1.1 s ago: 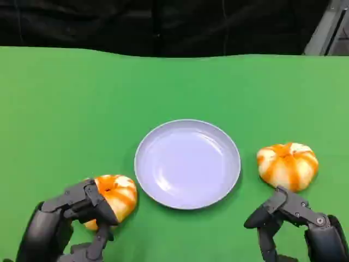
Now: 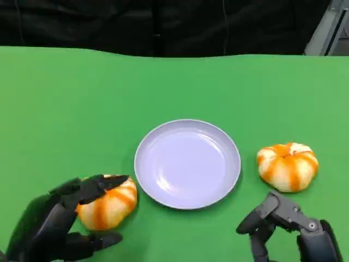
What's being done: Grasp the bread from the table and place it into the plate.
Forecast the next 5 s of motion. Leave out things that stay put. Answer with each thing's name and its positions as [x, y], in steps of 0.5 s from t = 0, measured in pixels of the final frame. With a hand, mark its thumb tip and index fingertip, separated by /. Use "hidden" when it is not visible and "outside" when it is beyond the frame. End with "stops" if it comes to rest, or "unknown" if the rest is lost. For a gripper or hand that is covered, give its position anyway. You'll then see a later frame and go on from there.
orange-striped bread roll: [106, 202] [106, 202] [107, 201] [107, 196] [132, 176] [167, 154] [182, 155] [180, 166] stops
left robot hand: [122, 237]/[129, 177] [120, 241]/[131, 175] [117, 234]/[131, 184] [120, 214]/[132, 189] [137, 195]/[154, 169] [172, 174]/[189, 148] [189, 175]/[204, 146] [184, 185]/[200, 139] [161, 196]/[170, 133] [113, 204]/[126, 175] [85, 218]/[106, 223]
right robot hand: [255, 232]/[237, 231] [253, 229]/[237, 228] [252, 228]/[236, 227] [251, 228]/[236, 227] [250, 228]/[234, 227] [246, 228]/[230, 227] [245, 228]/[230, 228] [245, 230]/[230, 229] [245, 229]/[229, 228] [246, 229]/[231, 228] [250, 230]/[234, 229]

